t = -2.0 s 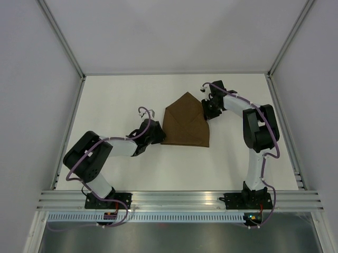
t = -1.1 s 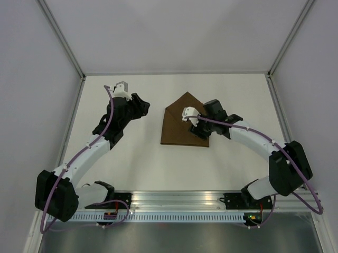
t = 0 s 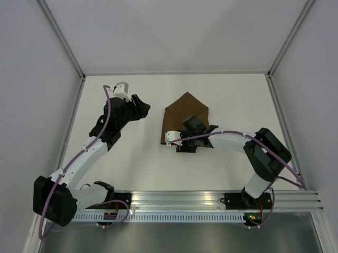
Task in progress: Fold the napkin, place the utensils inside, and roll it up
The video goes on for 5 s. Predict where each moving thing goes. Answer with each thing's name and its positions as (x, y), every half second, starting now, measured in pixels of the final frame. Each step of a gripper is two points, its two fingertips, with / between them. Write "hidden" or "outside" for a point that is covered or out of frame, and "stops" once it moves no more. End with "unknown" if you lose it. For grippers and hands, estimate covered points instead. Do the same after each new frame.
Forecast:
brown cloth napkin: (186, 122) (186, 122) (186, 123) (186, 124) (190, 129) (194, 135) (195, 136) (196, 137) (196, 137) (196, 137) (194, 135)
robot's left gripper: (142, 107)/(149, 106) (143, 109)/(150, 108) (144, 111)/(152, 110) (150, 116)/(156, 116) (154, 130)/(160, 133) (176, 140)/(180, 147) (190, 152)/(192, 160) (192, 154)/(193, 163) (193, 155)/(194, 159) (194, 157)/(194, 157) (192, 156)/(192, 156)
robot's right gripper: (185, 149)/(184, 139) (185, 145)/(185, 137) (185, 143)/(184, 140) (185, 143)/(185, 142) (190, 149)/(190, 148) (193, 155)/(193, 155) (194, 156)/(194, 155) (194, 156)/(194, 156) (195, 157)/(195, 157) (196, 158)/(196, 156) (200, 147)/(200, 142)

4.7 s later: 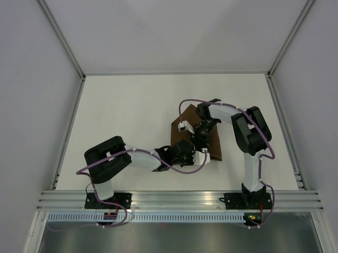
brown cloth napkin: (195, 135) (192, 134) (192, 135) (190, 137) (190, 137) (189, 137) (189, 137) (188, 137) (187, 137) stops
robot's left gripper: (194, 156)/(194, 156) (191, 156)/(191, 156) (193, 156)/(193, 156) (191, 158)/(191, 158) (191, 158)/(191, 158) (190, 157)/(190, 157) (190, 157)/(190, 157) (189, 158)/(189, 158) (188, 158)/(188, 158) (186, 157)/(187, 156) (181, 146)/(182, 147)
robot's right gripper: (197, 156)/(197, 152) (203, 140)/(204, 135) (210, 144)/(212, 136) (198, 161)/(198, 153) (195, 165)/(195, 158) (194, 162)/(194, 155) (194, 162)/(193, 154) (192, 160)/(190, 152) (190, 158)/(189, 155) stops

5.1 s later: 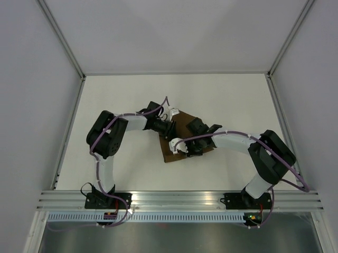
brown cloth napkin: (184, 136) (184, 137) (186, 142) (189, 144) (190, 144) stops
robot's left gripper: (178, 144)/(180, 144) (157, 124)/(160, 125) (157, 126)/(163, 129) (186, 146)/(190, 153) (190, 162)/(191, 170) (191, 162)/(192, 170) (193, 166)/(193, 166) (192, 164)/(192, 164) (194, 162)/(194, 162) stops
robot's right gripper: (189, 157)/(188, 155) (189, 156)/(189, 155) (190, 162)/(189, 161) (192, 165)/(192, 164) (192, 165)/(192, 164) (192, 165)/(192, 164) (194, 165)/(194, 164) (196, 146)/(196, 141) (207, 143)/(209, 134) (198, 163)/(198, 153) (195, 161)/(195, 157)

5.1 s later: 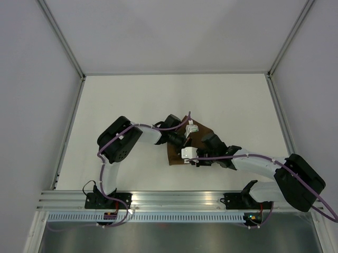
brown cloth napkin: (192, 143) (191, 143) (191, 142) (194, 146) (196, 149) stops
robot's left gripper: (193, 161)/(193, 161) (188, 150)/(190, 152) (167, 132)/(171, 135) (182, 147)/(186, 154) (193, 161)/(195, 170) (197, 165)/(197, 168) (199, 166)/(199, 166) (200, 166)/(200, 166) (200, 164)/(200, 164) (199, 163)/(199, 163) (198, 161)/(199, 163)
robot's right gripper: (195, 161)/(195, 158) (193, 161)/(192, 158) (193, 160)/(193, 157) (195, 165)/(195, 163) (198, 167)/(198, 166) (198, 167)/(198, 166) (200, 167)/(200, 165) (208, 136)/(209, 130) (212, 150)/(215, 138) (203, 170)/(203, 157) (199, 163)/(199, 160)

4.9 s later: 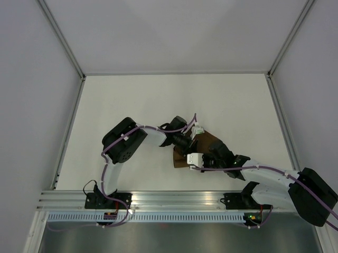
robot's left gripper: (198, 162)/(199, 163) (186, 141)/(189, 143) (171, 139)/(175, 143) (189, 153)/(192, 159) (193, 158)/(195, 165) (195, 158)/(196, 162) (194, 158)/(195, 160) (195, 156)/(196, 158) (196, 153)/(197, 155) (196, 154)/(197, 155) (195, 156)/(196, 157)
robot's right gripper: (199, 163)/(199, 160) (197, 162)/(197, 159) (195, 159)/(195, 157) (195, 159)/(195, 158) (196, 161)/(195, 159) (196, 161)/(196, 159) (198, 160)/(198, 152) (206, 141)/(209, 131) (206, 161)/(207, 149) (200, 160)/(201, 149) (200, 155)/(200, 152)

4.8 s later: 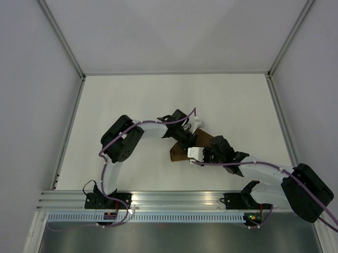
robot's left gripper: (195, 156)/(196, 157) (191, 150)/(193, 152) (168, 134)/(173, 137) (182, 147)/(187, 154) (188, 149)/(192, 159) (191, 151)/(192, 152) (194, 151)/(194, 152) (197, 154)/(197, 155) stops
robot's right gripper: (200, 156)/(200, 151) (199, 156)/(199, 153) (197, 155)/(197, 152) (195, 152)/(195, 150) (196, 152)/(196, 150) (196, 152)/(196, 150) (198, 156)/(198, 149) (205, 140)/(207, 131) (213, 143)/(217, 132) (207, 164)/(209, 151) (203, 159)/(204, 151)

